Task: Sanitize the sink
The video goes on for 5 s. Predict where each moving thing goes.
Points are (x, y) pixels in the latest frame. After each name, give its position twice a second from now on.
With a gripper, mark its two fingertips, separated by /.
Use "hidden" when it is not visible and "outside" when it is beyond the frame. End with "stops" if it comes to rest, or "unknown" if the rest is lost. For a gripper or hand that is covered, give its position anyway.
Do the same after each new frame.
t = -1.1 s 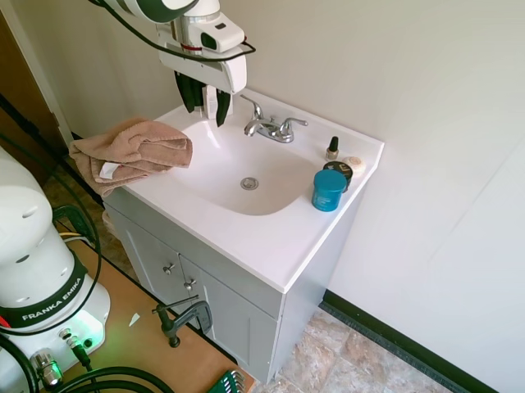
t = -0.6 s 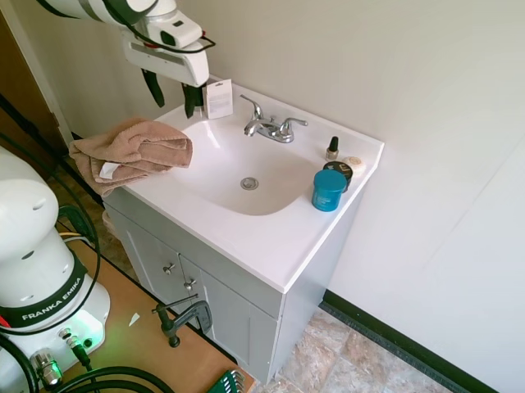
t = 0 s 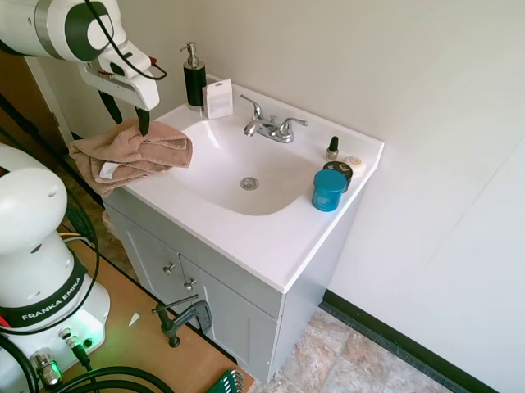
brown towel: (131, 153) (131, 154) (132, 156) (135, 158) (159, 152) (188, 162) (214, 185) (241, 194) (258, 192) (248, 189) (233, 181)
gripper: (144, 133)/(121, 122) (144, 149)/(122, 139) (143, 150)/(124, 140) (146, 148)/(136, 142) (167, 141)/(165, 138) (195, 160)/(194, 157) (216, 189)/(214, 187) (247, 201)/(243, 199) (261, 199)/(256, 198) (244, 189)/(240, 189) (238, 186)/(235, 184)

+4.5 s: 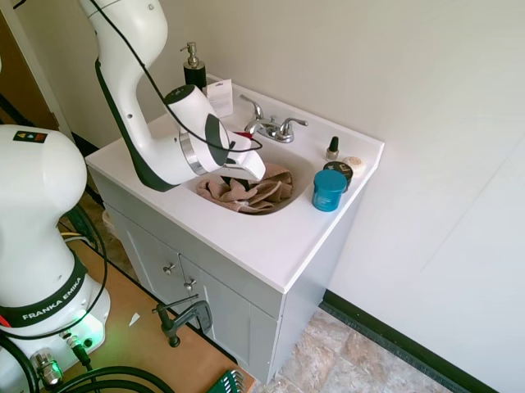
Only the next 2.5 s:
brown towel: (247, 188) (232, 180) (216, 173) (201, 164) (177, 148) (128, 142)
gripper: (243, 189)/(239, 189) (237, 185)/(234, 183) (218, 172)/(215, 169) (202, 161)/(200, 158) (182, 138)/(180, 135) (130, 137)/(128, 133)

